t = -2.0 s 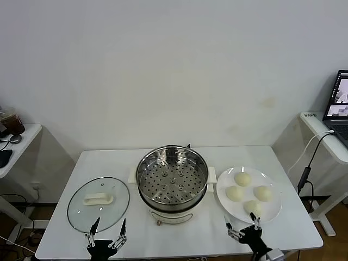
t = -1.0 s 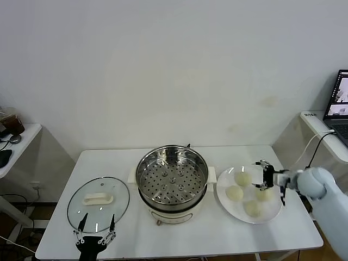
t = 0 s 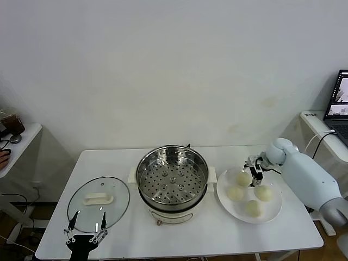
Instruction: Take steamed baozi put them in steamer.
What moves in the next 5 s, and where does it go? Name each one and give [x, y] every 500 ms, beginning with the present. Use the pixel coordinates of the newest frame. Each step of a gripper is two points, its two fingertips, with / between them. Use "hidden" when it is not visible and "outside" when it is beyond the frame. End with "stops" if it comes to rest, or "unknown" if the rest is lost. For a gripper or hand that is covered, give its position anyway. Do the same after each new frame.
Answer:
white baozi: [243, 179] [242, 173] [241, 167] [229, 152] [191, 145] [169, 160] stops
robot's left gripper: [76, 211]/[103, 211] [74, 210]/[101, 210] [74, 208]/[102, 209] [73, 205]/[100, 205] [68, 203]/[96, 203] [66, 203]/[94, 203] [65, 203]/[93, 203] [64, 203]/[92, 202] [64, 198]/[92, 199] [65, 196]/[93, 197] [61, 197]/[89, 198]
robot's right gripper: [243, 172]/[247, 187] [242, 175]/[246, 186] [242, 168]/[246, 177] [217, 137]/[223, 147] [169, 150]/[179, 157] [163, 162]/[174, 165] [166, 163]/[177, 164] [161, 160]/[179, 163] [182, 146]/[200, 157] [233, 162]/[243, 181] [241, 180]/[249, 199]

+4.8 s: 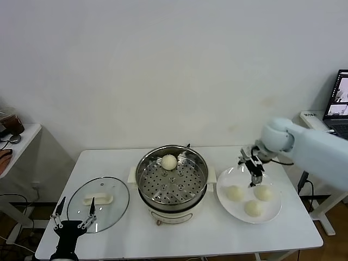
white baozi: [234, 193] [234, 193] [234, 193] [234, 191] [238, 176] [207, 152] [169, 160] [154, 173] [152, 176] stops
robot's left gripper: [63, 196]/[92, 197] [59, 198]/[88, 198] [57, 198]/[86, 198] [57, 197]/[86, 197] [61, 193]/[90, 194] [64, 189]/[92, 190] [59, 188]/[88, 189] [57, 188]/[86, 188] [57, 187]/[86, 187] [61, 186]/[90, 187] [64, 188]/[92, 189]
robot's right gripper: [242, 175]/[250, 194] [237, 183]/[245, 202] [231, 185]/[237, 202] [232, 187]/[236, 197] [236, 165]/[239, 175] [198, 145]/[202, 156] [162, 159]/[164, 170] [152, 171]/[154, 182] [154, 164]/[157, 183] [194, 158]/[203, 177] [246, 176]/[257, 196]

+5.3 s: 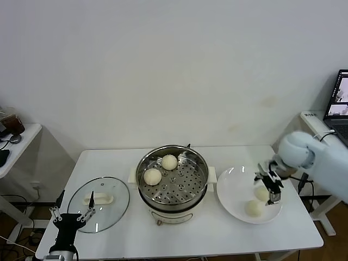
white baozi: [253, 208] [253, 207] [253, 207] [253, 202] [245, 177] [208, 156] [169, 180] [171, 189] [172, 191] stops
robot's left gripper: [63, 189]/[91, 190] [60, 190]/[89, 191] [59, 190]/[88, 191] [59, 189]/[88, 190] [60, 186]/[89, 187] [58, 186]/[87, 187] [53, 187]/[82, 187] [52, 188]/[82, 187] [52, 188]/[82, 188] [55, 185]/[84, 185] [60, 184]/[89, 185]
robot's right gripper: [257, 191]/[267, 212] [256, 199]/[265, 219] [251, 202]/[257, 218] [253, 201]/[257, 211] [243, 163]/[247, 173] [190, 156]/[198, 165] [165, 181]/[176, 185] [167, 191]/[180, 192] [163, 189]/[185, 191] [189, 161]/[208, 174] [245, 165]/[255, 184]

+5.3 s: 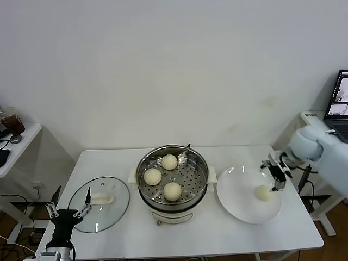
white baozi: [263, 193] [263, 193] [263, 192] [264, 189] [236, 163] [205, 152] [184, 164] [187, 172] stops
robot's left gripper: [59, 185]/[88, 186] [54, 186]/[84, 187] [54, 187]/[83, 187] [54, 187]/[83, 187] [58, 184]/[87, 185] [55, 184]/[84, 184] [51, 183]/[81, 184] [52, 184]/[81, 185] [53, 184]/[82, 184] [56, 185]/[85, 185] [60, 185]/[89, 187]
robot's right gripper: [264, 176]/[272, 195] [265, 182]/[272, 200] [260, 187]/[265, 202] [262, 187]/[265, 195] [242, 157]/[245, 166] [195, 152]/[198, 161] [185, 165]/[187, 174] [185, 168]/[189, 181] [184, 157]/[188, 177] [190, 142]/[184, 163] [220, 133]/[202, 149]

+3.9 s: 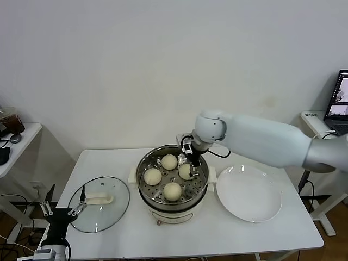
glass lid with white handle: [98, 204] [98, 204] [98, 204] [98, 204] [98, 204] [98, 204] [96, 203] [94, 201] [91, 199] [92, 183] [110, 168]
robot's left gripper: [53, 184]/[82, 184] [55, 184]/[84, 185] [60, 185]/[89, 186] [62, 187]/[88, 193] [86, 193]/[94, 206] [93, 186]/[96, 198] [96, 180]/[97, 191] [96, 184]/[97, 187] [91, 180]/[92, 181] [75, 163]/[76, 164] [102, 143]/[103, 145]
robot's right gripper: [184, 159]/[189, 178] [187, 145]/[183, 166] [209, 133]/[194, 151] [265, 160]/[241, 166] [281, 194]/[257, 196] [283, 205]/[258, 206] [281, 208]/[257, 210] [279, 209]/[254, 211] [275, 209]/[251, 212] [267, 209]/[243, 214] [261, 209]/[238, 213]

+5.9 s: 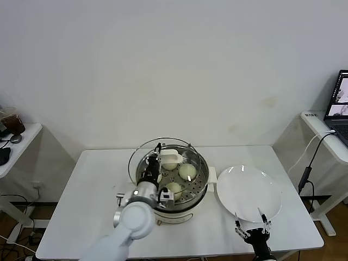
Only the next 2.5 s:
glass lid with white handle: [165, 167] [170, 172] [172, 174] stops
robot's left gripper: [160, 142]/[161, 144] [167, 150]/[168, 152] [171, 151]/[171, 153] [170, 151]/[170, 153] [168, 148]/[170, 157] [155, 157]/[174, 173]

